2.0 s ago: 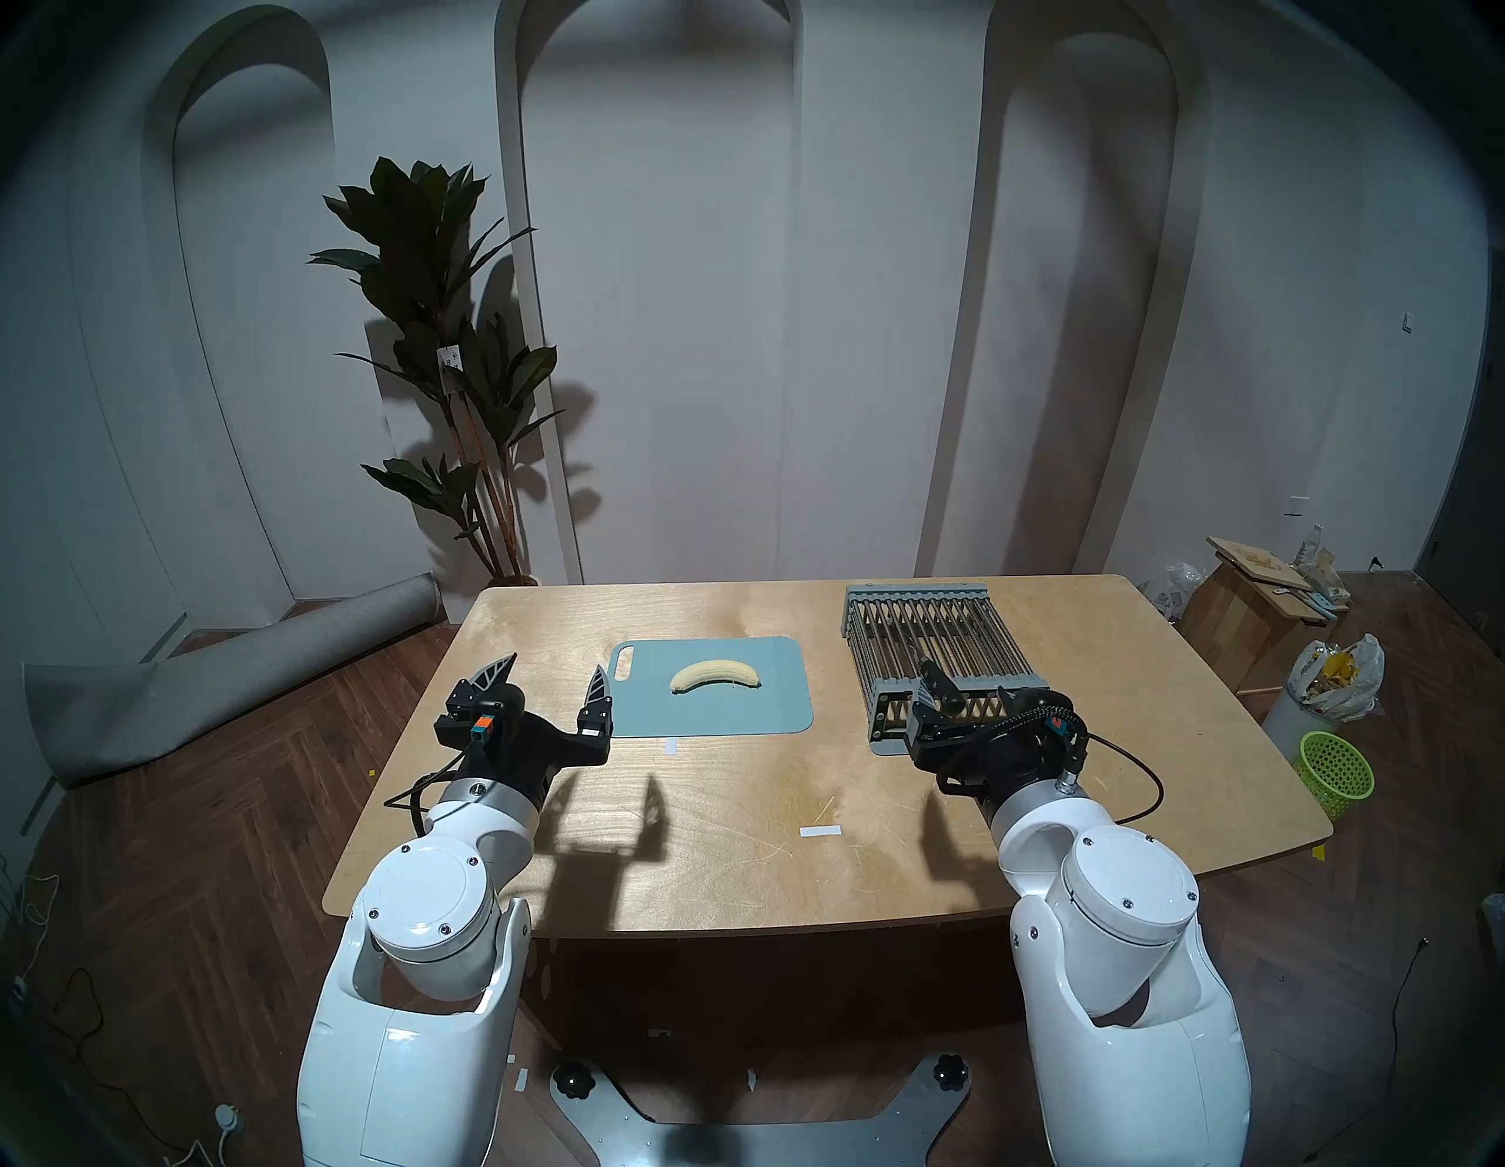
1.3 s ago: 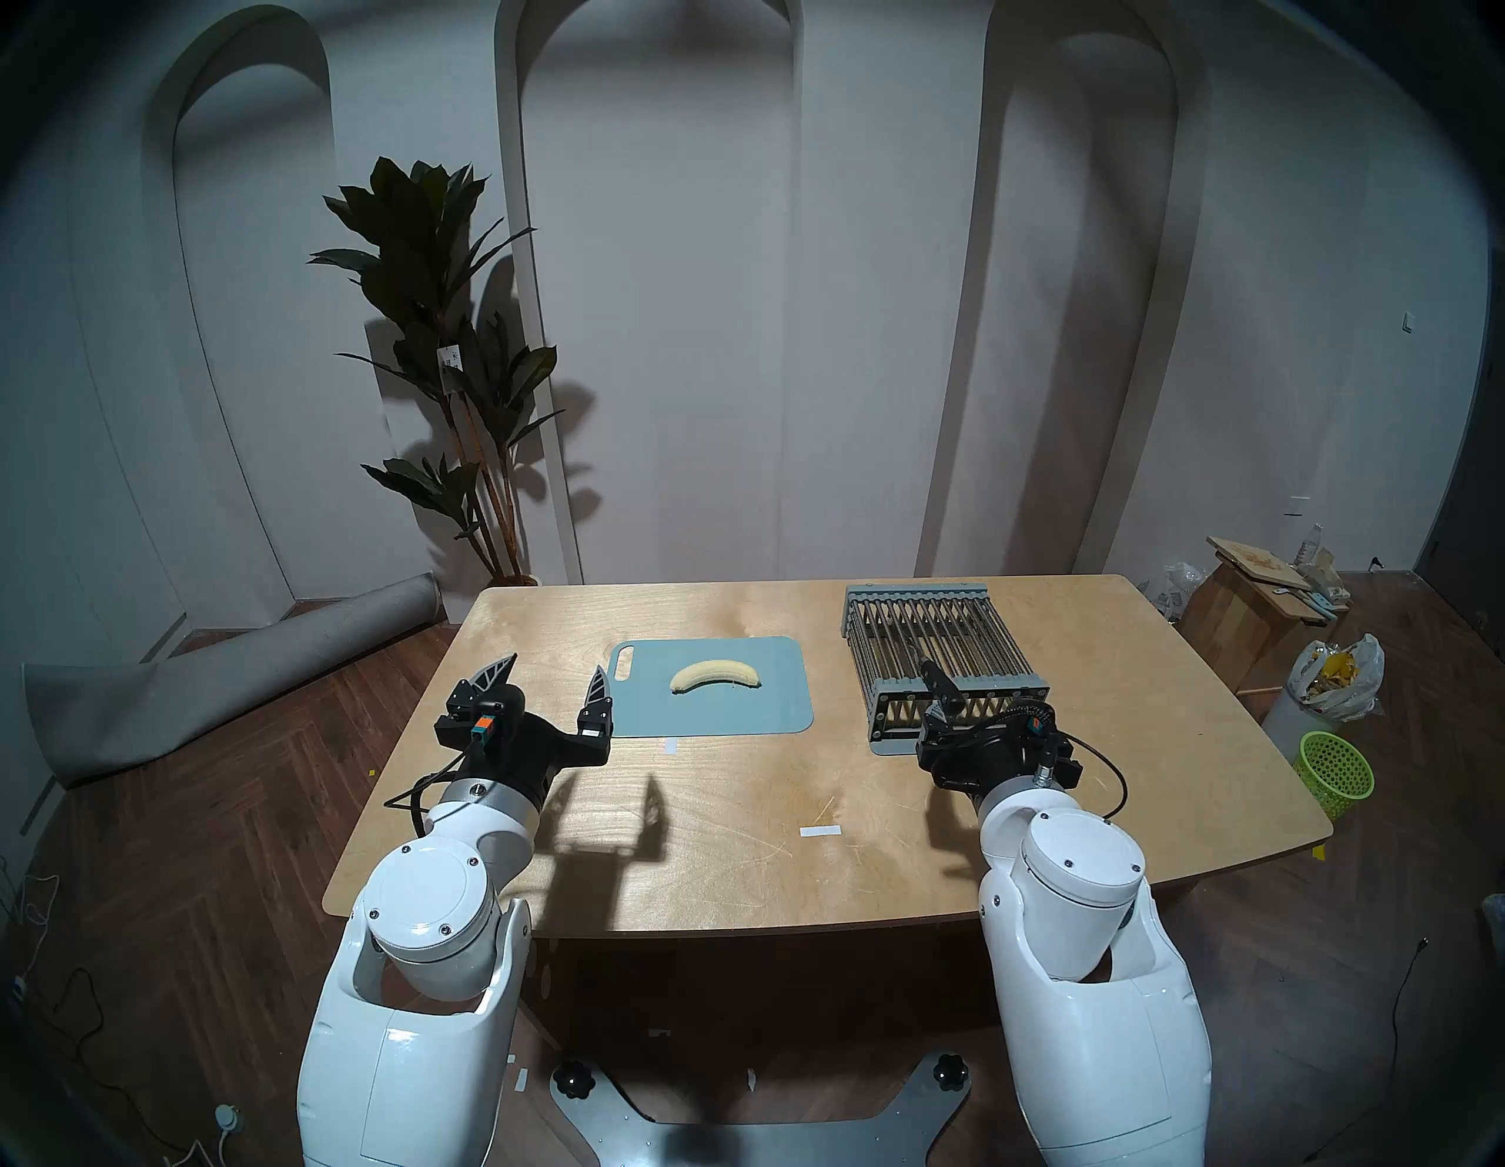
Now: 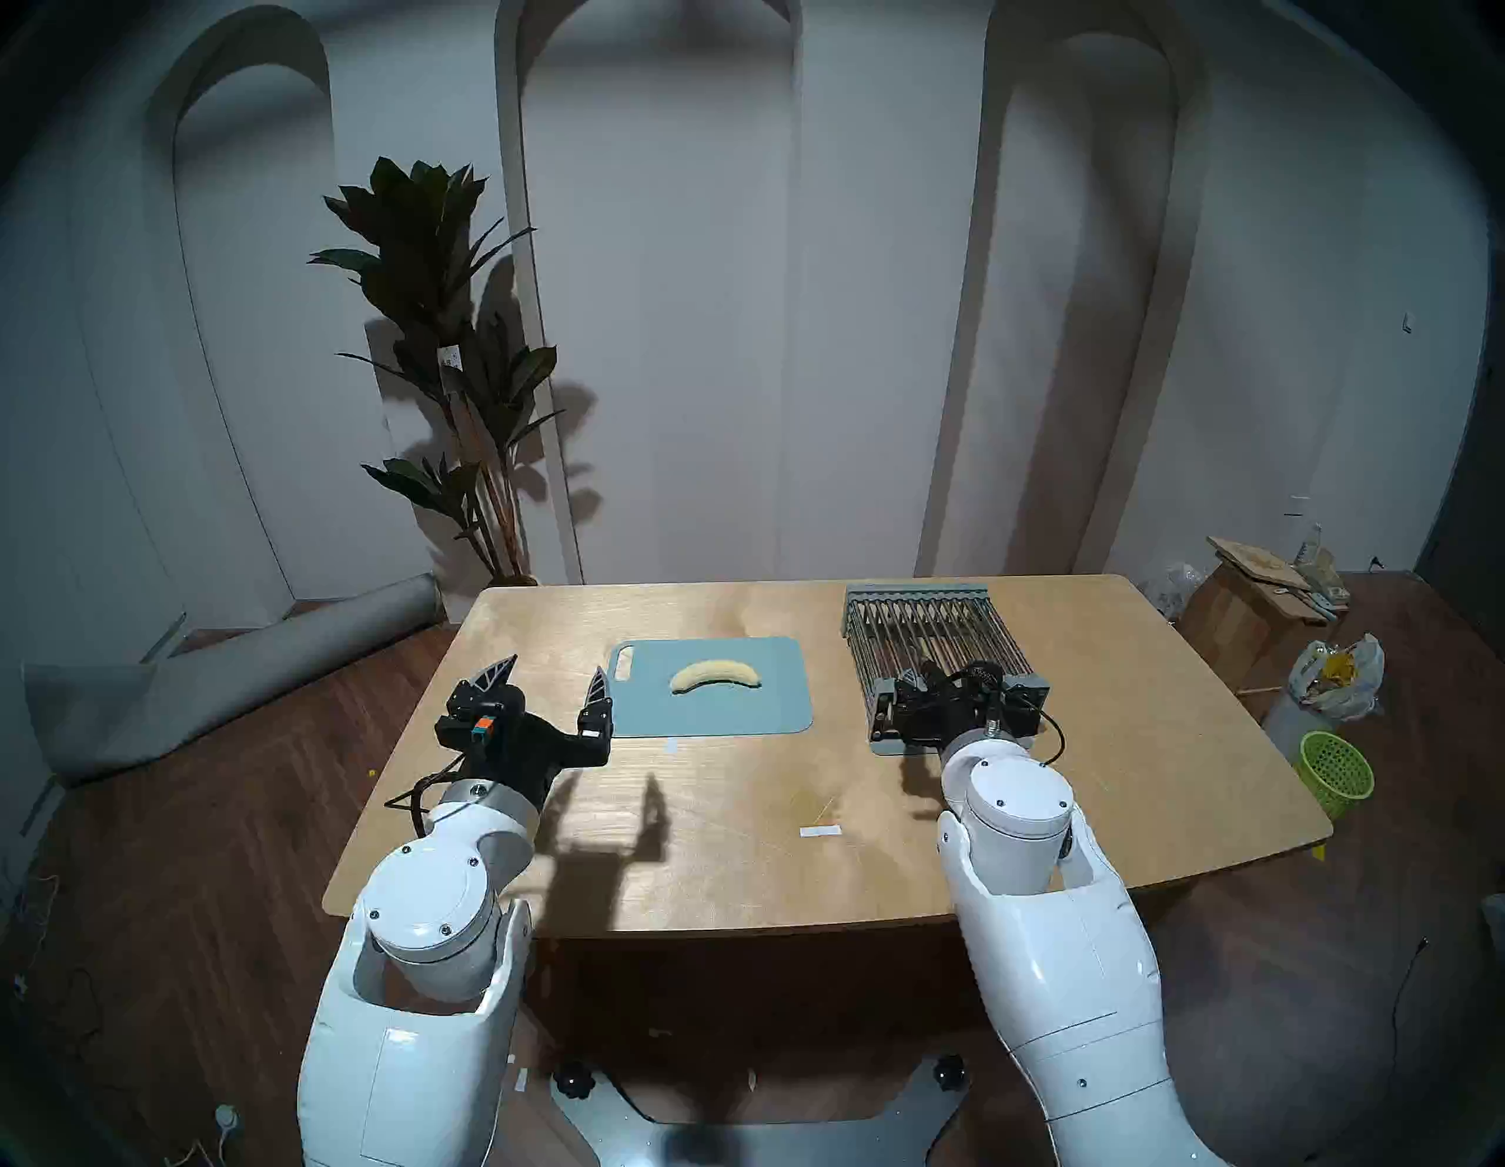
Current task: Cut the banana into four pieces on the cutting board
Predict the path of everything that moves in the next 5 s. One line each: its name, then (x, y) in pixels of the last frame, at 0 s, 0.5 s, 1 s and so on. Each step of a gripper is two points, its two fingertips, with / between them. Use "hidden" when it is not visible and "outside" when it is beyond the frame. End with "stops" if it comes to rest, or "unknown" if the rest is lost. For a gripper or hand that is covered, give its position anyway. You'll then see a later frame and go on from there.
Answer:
kitchen knife: (924, 656) (925, 656) (926, 655) (936, 648) (948, 620) (959, 592) (897, 594) (799, 615) (761, 631) (744, 649) (750, 659)
robot's left gripper: (512, 661)/(591, 671) (512, 661)/(591, 671) (512, 661)/(591, 671) (512, 662)/(591, 671) (512, 662)/(591, 671) (512, 662)/(591, 672) (512, 662)/(591, 672) (513, 663)/(591, 672) (527, 623)/(529, 623) (554, 567)/(556, 568) (636, 560)/(638, 562)
robot's right gripper: (969, 672)/(904, 670) (955, 663)/(889, 662) (962, 666)/(897, 663) (959, 672)/(897, 668) (942, 666)/(923, 665) (967, 612)/(947, 609) (925, 560)/(904, 560) (809, 629)/(790, 636) (776, 640)/(759, 649) (772, 670)/(756, 681) (784, 678)/(766, 688)

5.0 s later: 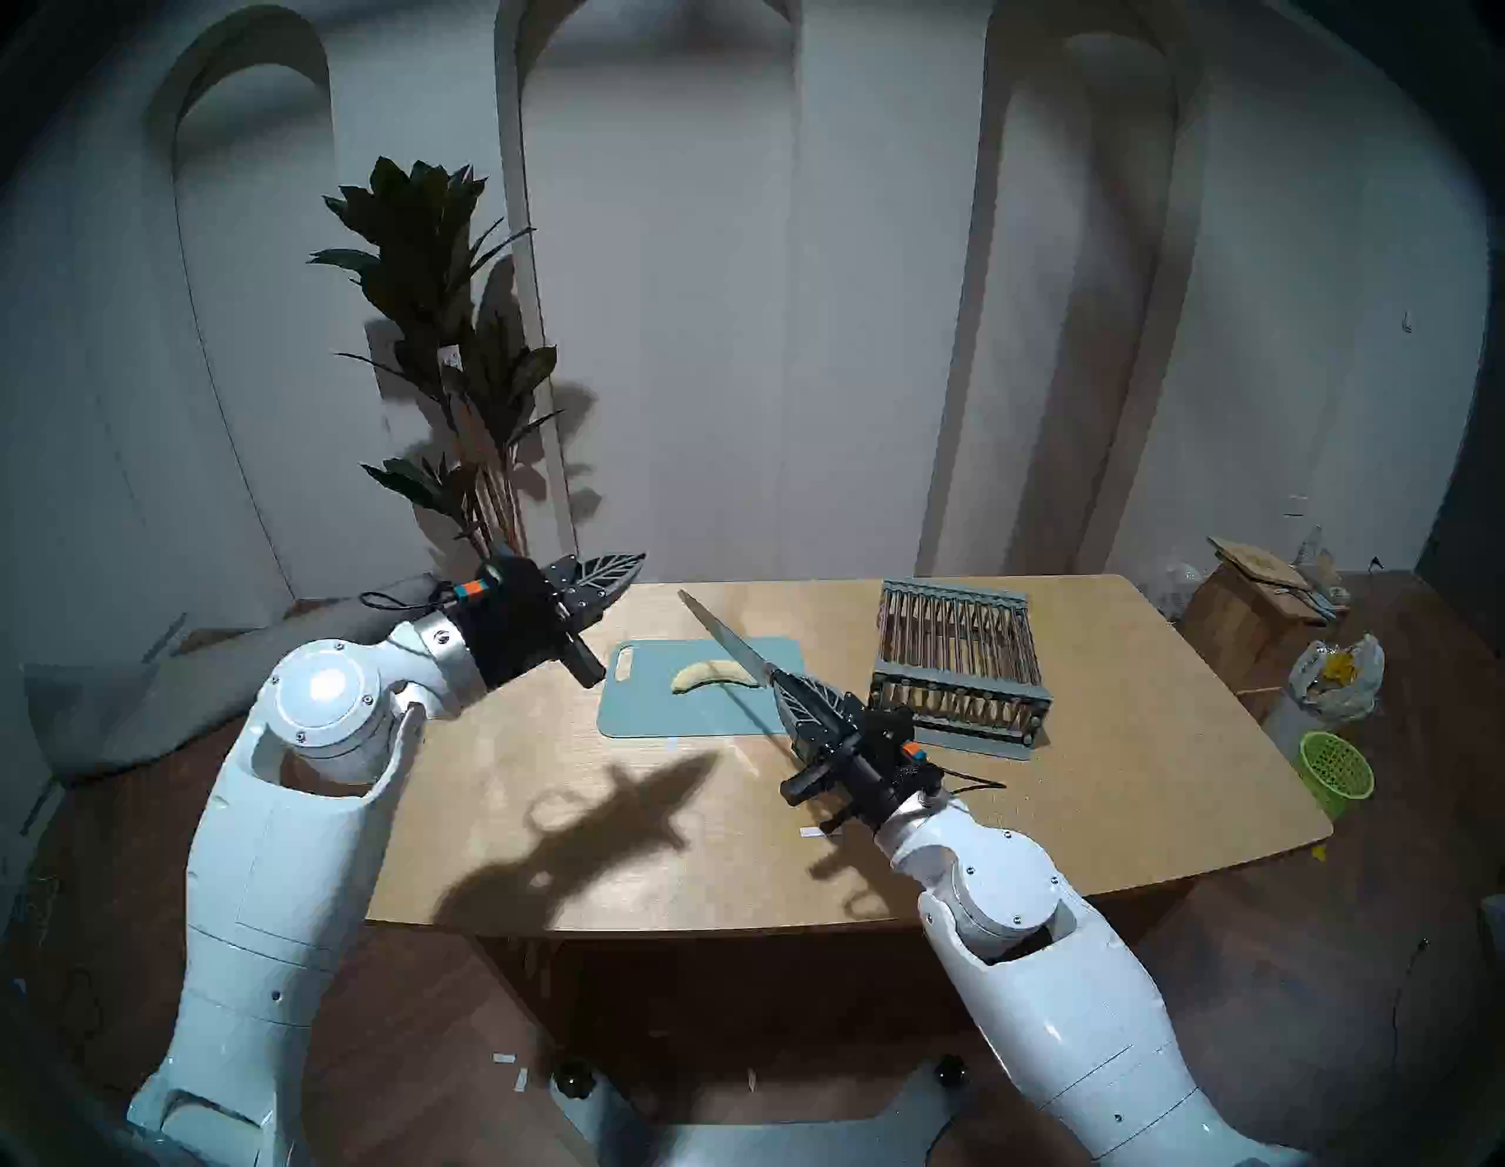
kitchen knife: (750, 659) (741, 661) (738, 671) (743, 678) (738, 692) (734, 694) (743, 696) (743, 704) stops
robot's left gripper: (636, 560)/(638, 562) (692, 555)/(694, 557) (733, 572)/(735, 573) (732, 605)/(733, 606) (728, 629)/(728, 631) (737, 654)/(738, 656) (745, 664)/(745, 666) (752, 681)/(752, 683) (747, 686)/(747, 688) (749, 697)/(749, 699) (762, 673)/(762, 675)
robot's right gripper: (784, 678)/(766, 688) (775, 681)/(758, 692) (768, 686)/(751, 696) (770, 691)/(754, 700) (759, 701)/(743, 710) (754, 701)/(738, 710) (764, 702)/(748, 711) (766, 710)/(751, 719) (754, 717)/(739, 725) (755, 725)/(740, 732) (761, 713)/(746, 719)

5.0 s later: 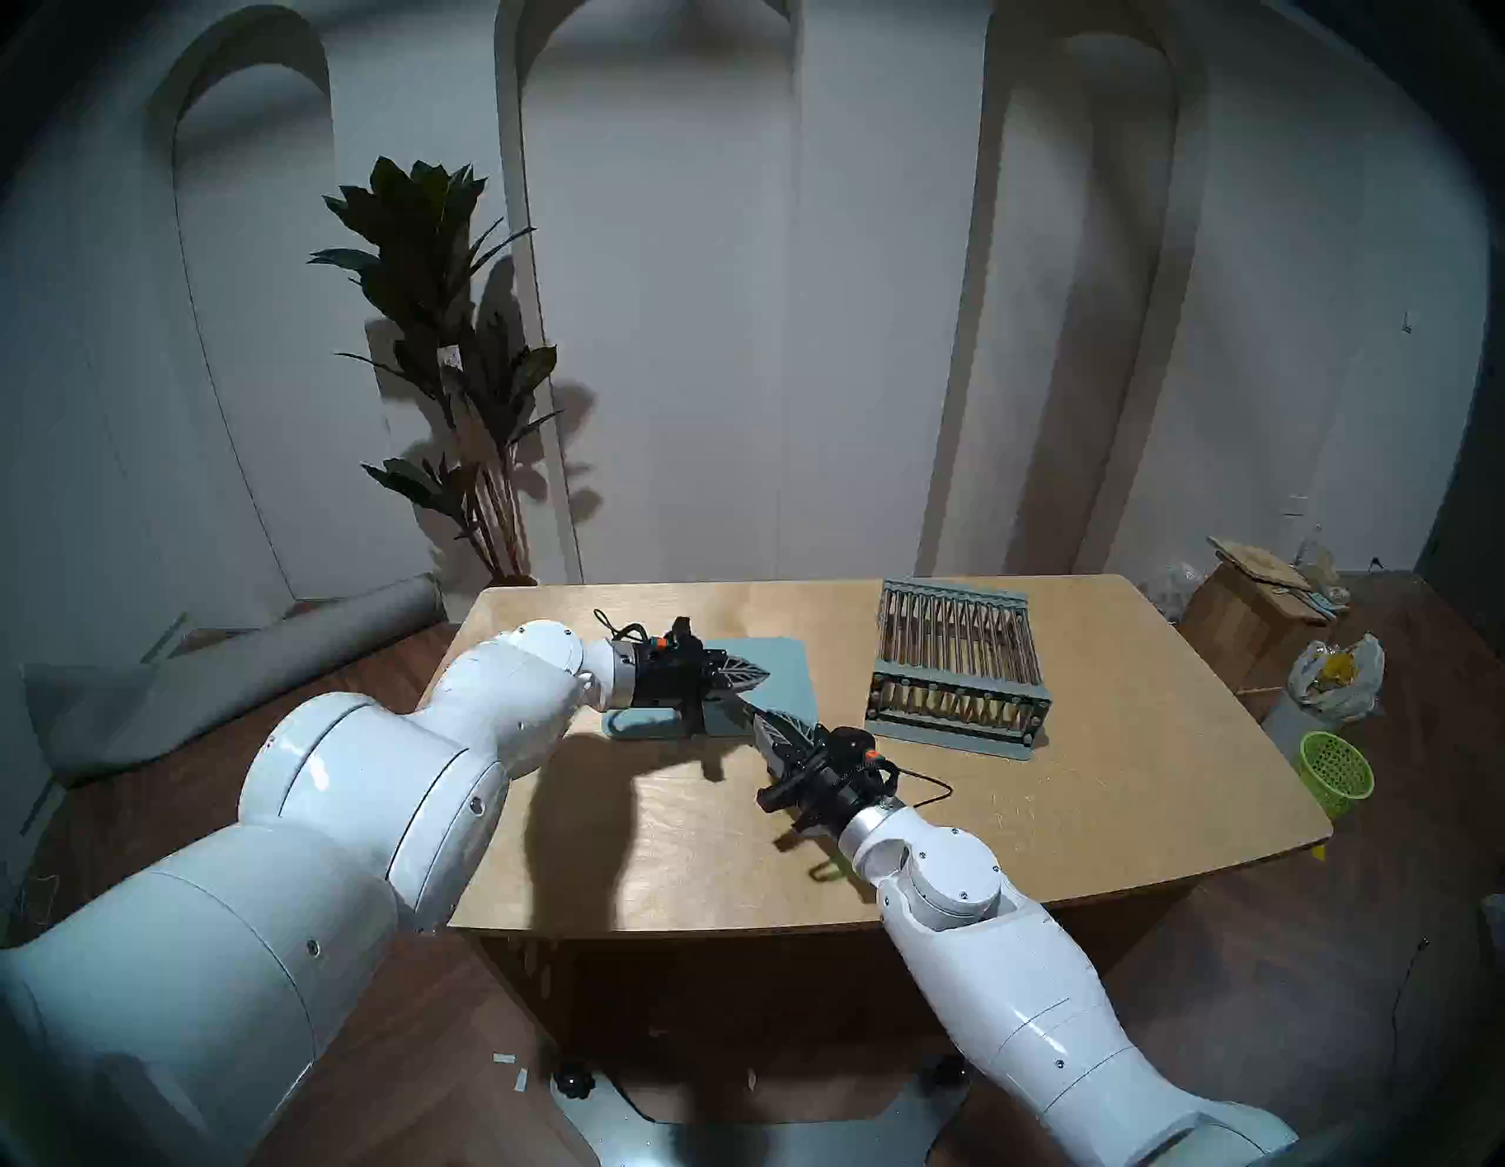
kitchen knife: (738, 708) (738, 694) (742, 690) (761, 693) (760, 699) (757, 699) (762, 696) (758, 704) (758, 705) (767, 696) (774, 686)
robot's left gripper: (762, 673)/(762, 675) (731, 555)/(733, 556) (722, 552)/(724, 553) (737, 587)/(738, 588) (765, 624)/(766, 625) (760, 641)/(761, 642) (758, 666)/(759, 667) (758, 682)/(758, 684) (762, 700)/(762, 702) (766, 685)/(767, 687) (740, 578)/(742, 579)
robot's right gripper: (761, 713)/(746, 719) (768, 702)/(753, 706) (775, 696)/(760, 700) (795, 699)/(780, 704) (784, 702)/(769, 707) (780, 697)/(765, 702) (788, 694)/(773, 699) (781, 705)/(766, 709) (779, 719)/(765, 723) (783, 712)/(769, 715) (800, 696)/(787, 694)

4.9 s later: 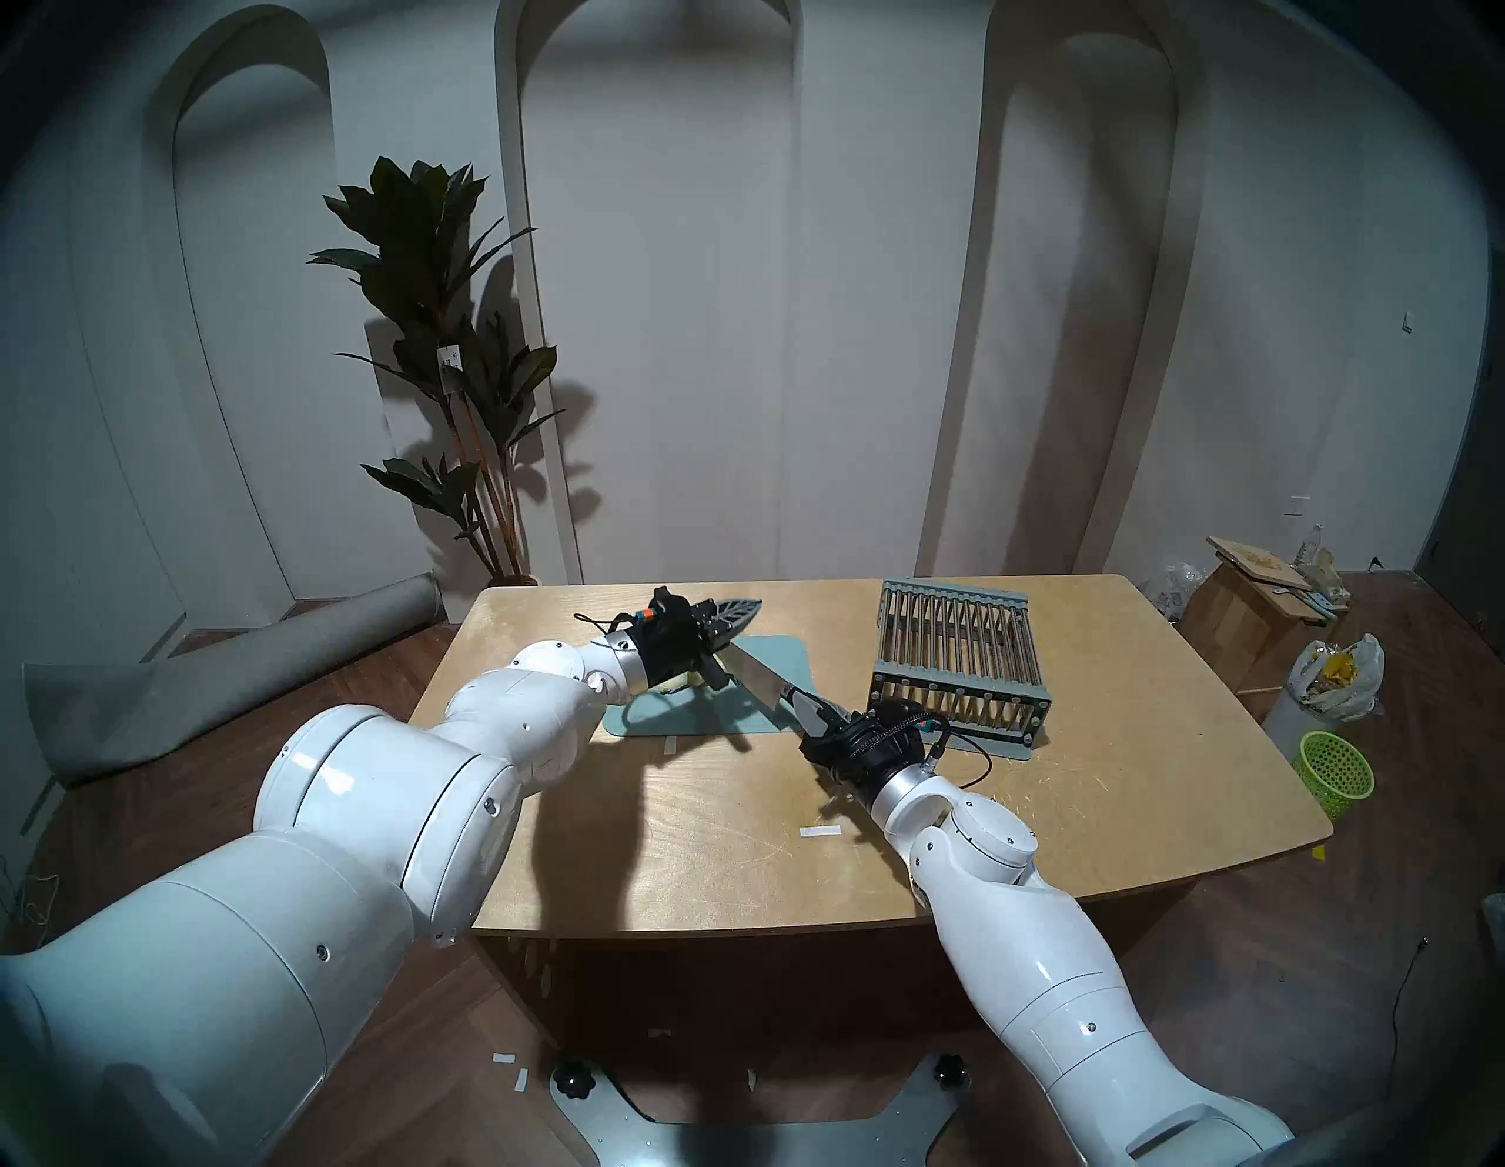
robot's left gripper: (752, 599)/(753, 600) (712, 537)/(713, 538) (738, 545)/(739, 546) (769, 577)/(770, 578) (779, 607)/(780, 608) (791, 626)/(791, 628) (804, 658)/(804, 660) (803, 679)/(803, 681) (800, 712)/(800, 714) (795, 725)/(796, 727) (773, 587)/(774, 589)

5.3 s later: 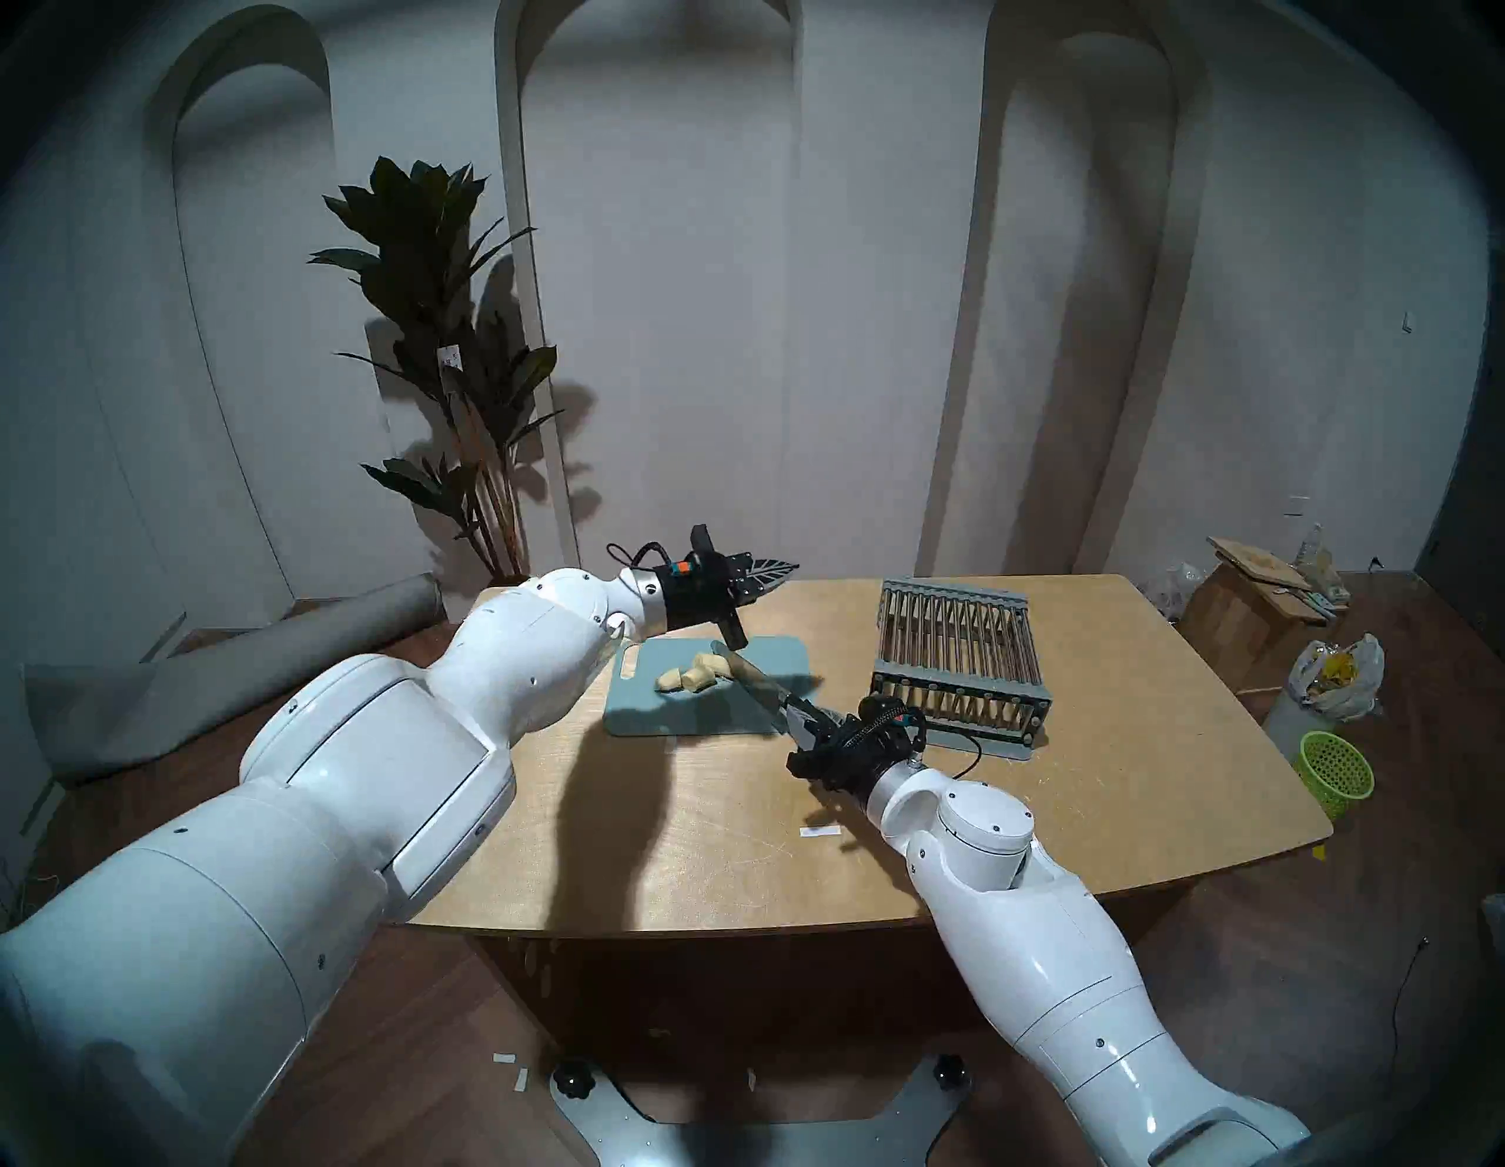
kitchen knife: (778, 699) (778, 708) (790, 722) (795, 706) (792, 708) (785, 700) (788, 691) (800, 690) (812, 678) (828, 637) (855, 580)
robot's left gripper: (791, 567)/(792, 569) (822, 702)/(822, 704) (808, 714)/(808, 716) (791, 639)/(792, 640) (720, 534)/(721, 535) (691, 515)/(692, 516) (588, 461)/(589, 461) (527, 487)/(528, 487) (522, 494)/(523, 494) (548, 467)/(598, 487) (576, 480)/(623, 507)
robot's right gripper: (794, 709)/(779, 711) (792, 722)/(778, 724) (805, 736)/(789, 739) (812, 727)/(797, 729) (810, 739)/(797, 736) (803, 727)/(791, 722) (813, 712)/(800, 708) (832, 722)/(819, 719) (836, 704)/(821, 703) (852, 661)/(837, 662) (878, 597)/(860, 600)

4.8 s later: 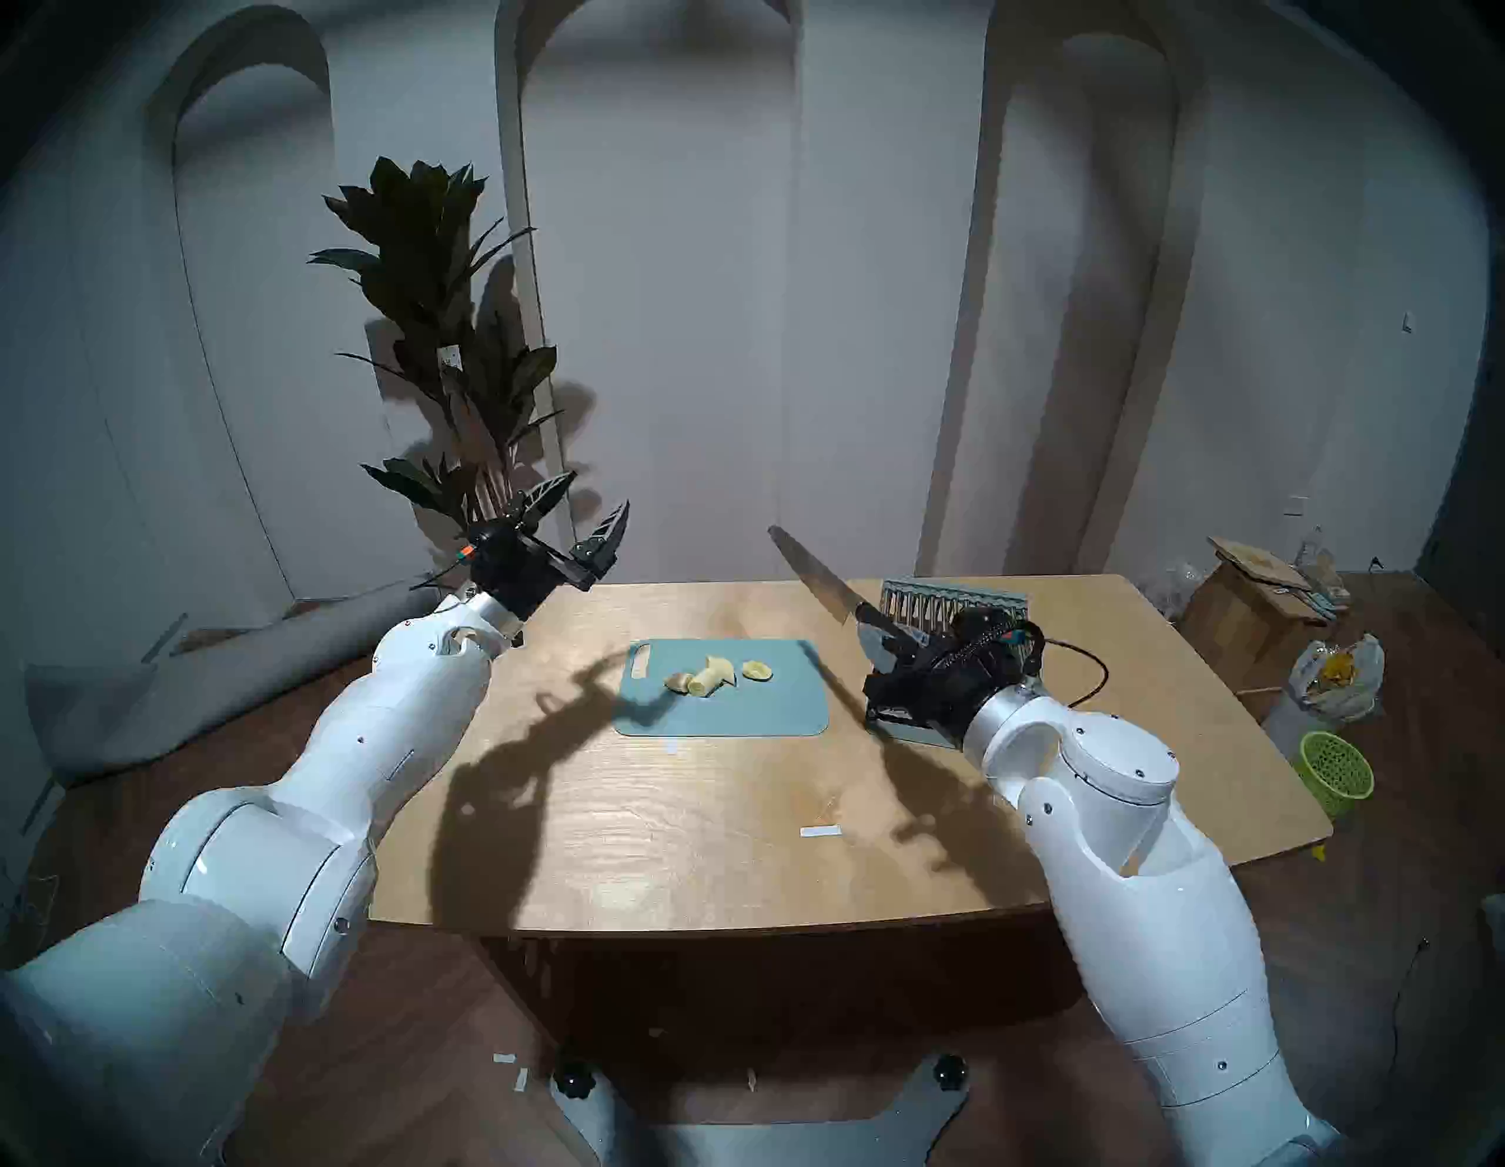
kitchen knife: (839, 600) (877, 551) (926, 562) (934, 591) (952, 594) (971, 597) (990, 605) (1004, 640) (1021, 642) (1003, 650) (990, 644)
robot's left gripper: (570, 476)/(618, 503) (582, 485)/(627, 512) (588, 499)/(632, 525) (585, 511)/(630, 535) (579, 522)/(624, 544) (564, 540)/(611, 558) (572, 546)/(620, 557) (550, 553)/(602, 564) (530, 548)/(586, 557) (509, 550)/(571, 555) (496, 565)/(561, 569)
robot's right gripper: (868, 619)/(851, 621) (907, 574)/(889, 578) (953, 583)/(934, 587) (959, 608)/(941, 612) (969, 605)/(949, 609) (996, 612)/(976, 615) (1024, 622)/(1003, 624) (1041, 657)/(1020, 657) (1056, 661)/(1036, 659) (1031, 667)/(1013, 663) (1015, 650)/(998, 646)

